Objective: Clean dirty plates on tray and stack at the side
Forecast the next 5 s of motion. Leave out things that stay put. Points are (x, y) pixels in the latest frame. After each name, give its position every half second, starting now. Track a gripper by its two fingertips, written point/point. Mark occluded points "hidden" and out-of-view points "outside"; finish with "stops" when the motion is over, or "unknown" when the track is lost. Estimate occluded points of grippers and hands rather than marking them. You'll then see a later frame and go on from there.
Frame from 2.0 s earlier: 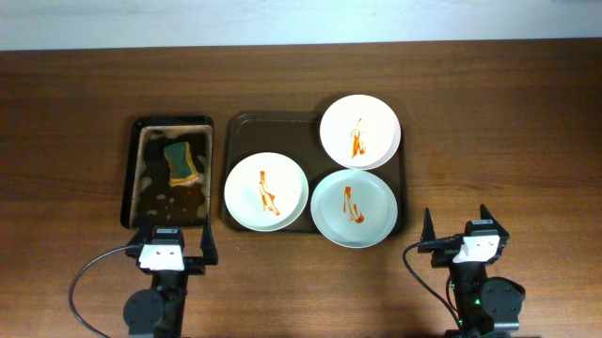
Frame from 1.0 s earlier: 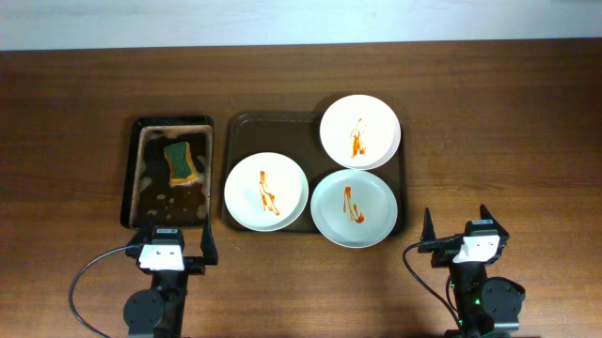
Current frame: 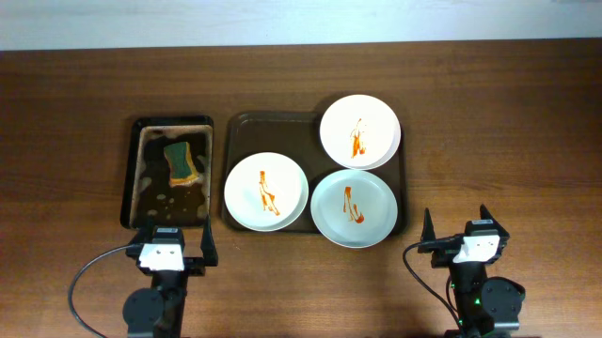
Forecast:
green and yellow sponge: (181, 163) (181, 163) (181, 163) (181, 163) (182, 165) (183, 166) (182, 167) (181, 177) (177, 168) (169, 146) (160, 113)
robot's left gripper: (156, 216)/(207, 217) (152, 202)/(204, 203) (160, 182)/(209, 183) (168, 172)/(216, 173) (157, 151)/(193, 147) (173, 161)/(190, 159) (182, 165)/(182, 165) (182, 171)/(182, 171) (179, 167)/(179, 167) (175, 157)/(175, 157) (160, 126)/(160, 126)
robot's right gripper: (429, 210)/(480, 207) (429, 199)/(480, 194) (412, 182)/(458, 177) (389, 186)/(427, 181) (392, 196)/(417, 197) (389, 203)/(411, 204) (385, 203)/(408, 204) (388, 204)/(413, 205) (392, 208)/(411, 208) (389, 216)/(399, 217) (389, 210)/(389, 210)

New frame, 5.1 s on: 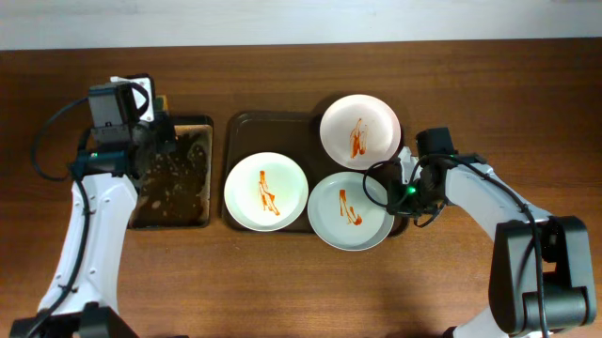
green and yellow sponge: (158, 106) (150, 80) (151, 83) (156, 94) (175, 131) (195, 168) (208, 168) (236, 153) (309, 163) (352, 193) (366, 214)
black pan of soapy water: (167, 172) (167, 172) (167, 172) (167, 172) (167, 172) (167, 172) (176, 170) stops
robot's left gripper: (157, 122)/(157, 122) (141, 73)/(141, 73) (139, 68)/(139, 68) (160, 124)/(160, 124) (198, 158)/(198, 158) (195, 161)/(195, 161) (216, 161)/(216, 161) (218, 142)/(218, 142) (319, 156)/(319, 156) (369, 192)/(369, 192) (372, 214)/(372, 214)

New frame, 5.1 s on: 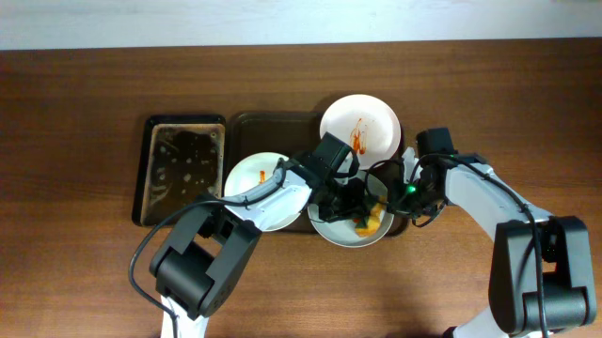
green and yellow sponge: (369, 219) (344, 182) (349, 192) (353, 201) (345, 201) (311, 180) (250, 165) (205, 168) (192, 170) stops
pale blue plate: (351, 207) (350, 202) (351, 205) (352, 208) (351, 208) (352, 208) (353, 210) (377, 192) hidden hidden hidden
robot's left gripper: (369, 214)/(369, 214) (338, 179)/(338, 179) (322, 192)/(322, 192) (345, 190)/(345, 190) (348, 204)/(348, 204) (322, 175)/(322, 175) (245, 153)/(245, 153) (197, 159)/(197, 159) (189, 159)/(189, 159) stops
robot's right gripper: (389, 210)/(390, 210) (389, 211)/(389, 211) (390, 212)/(390, 212) (390, 212)/(390, 212) (390, 212)/(390, 212) (390, 212)/(392, 212) (391, 212)/(391, 212) (418, 190)/(418, 190) (437, 164)/(437, 164) (401, 138)/(401, 138) (397, 138)/(397, 138)

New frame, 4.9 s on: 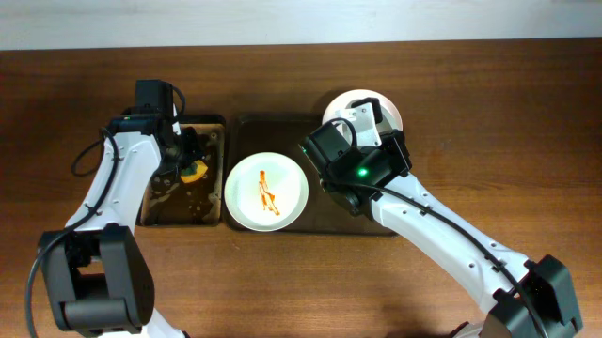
green and yellow sponge: (192, 170) (192, 170) (192, 170) (192, 170) (192, 170) (192, 170) (195, 169) (252, 155) (339, 146) (366, 172) (363, 176)
pale pink plate: (362, 127) (362, 127) (362, 127) (362, 127) (362, 127) (362, 127) (357, 144) (354, 157) (352, 166) stops
robot's left gripper: (189, 159)/(189, 159) (189, 159)/(189, 159) (189, 159)/(189, 159) (189, 159)/(189, 159) (189, 159)/(189, 159) (189, 159)/(189, 159) (189, 159)/(189, 159) (260, 140)/(260, 140) (342, 143)/(342, 143) (368, 170)/(368, 170) (361, 174)/(361, 174)
robot's right gripper: (401, 135)/(401, 135) (437, 149)/(437, 149) (542, 189)/(542, 190) (501, 195)/(510, 204) (402, 142)/(423, 145) (392, 147)/(402, 150) (391, 153)/(392, 153) (391, 176)/(391, 176) stops

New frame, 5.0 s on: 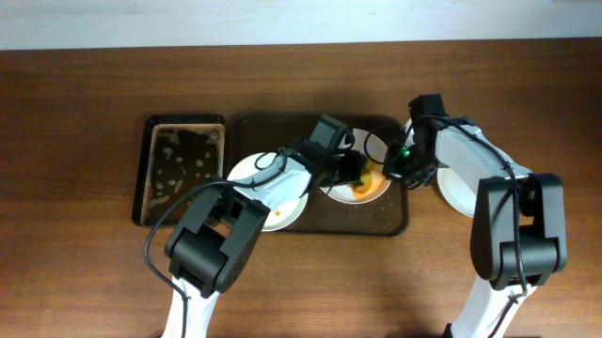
green and yellow sponge: (363, 177) (337, 163) (349, 172) (359, 175) (335, 165) (312, 160) (259, 162) (205, 165) (195, 165) stops
pale pink plate: (353, 166) (351, 167) (351, 169) (350, 169) (348, 168) (344, 168) (345, 169) (346, 171) (363, 168) (380, 164) (382, 165)
robot's left gripper: (360, 172)/(360, 172) (328, 161)/(328, 161) (354, 171)/(354, 171) (367, 176)/(367, 176) (350, 178)/(350, 178) (313, 158)/(313, 158) (269, 141)/(269, 141) (191, 155)/(191, 155) stops
robot's right gripper: (389, 179)/(389, 179) (388, 180)/(388, 180) (388, 180)/(388, 180) (388, 180)/(388, 181) (388, 181)/(388, 181) (383, 181)/(383, 181) (383, 179)/(392, 182) (382, 179)/(382, 180) (416, 156)/(417, 156) (420, 161)/(420, 161) (422, 160)/(422, 160)

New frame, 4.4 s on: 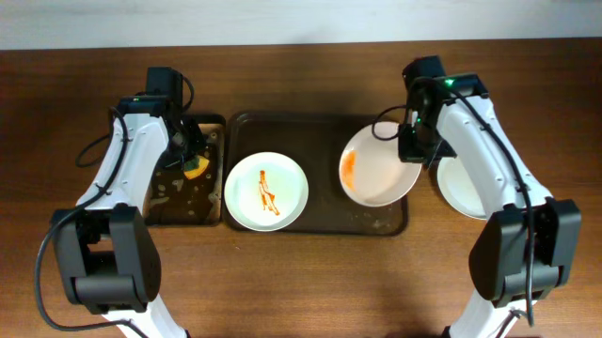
green and yellow sponge: (195, 165) (195, 165) (195, 165) (195, 165) (195, 165) (195, 165) (195, 165) (195, 165) (198, 165) (218, 169) (251, 185)
pale pink plate: (380, 164) (382, 165) (383, 165) (386, 158) (400, 143) (393, 120) (443, 137) (484, 166) (481, 179) stops
robot's left gripper: (189, 156)/(189, 156) (189, 156)/(189, 156) (189, 156)/(189, 156) (189, 156)/(189, 156) (189, 156)/(189, 156) (189, 155)/(189, 155) (189, 155)/(189, 155) (189, 155)/(189, 155) (189, 155)/(189, 155) (220, 156)/(220, 156) (251, 178)/(251, 178)
robot's right gripper: (420, 159)/(420, 159) (424, 169)/(424, 169) (424, 162)/(424, 162) (426, 152)/(426, 152) (428, 130)/(428, 130) (410, 114)/(410, 114) (482, 146)/(482, 147) (521, 192)/(522, 192) (462, 168)/(477, 178) (328, 166)/(343, 165) (310, 189)/(321, 189)

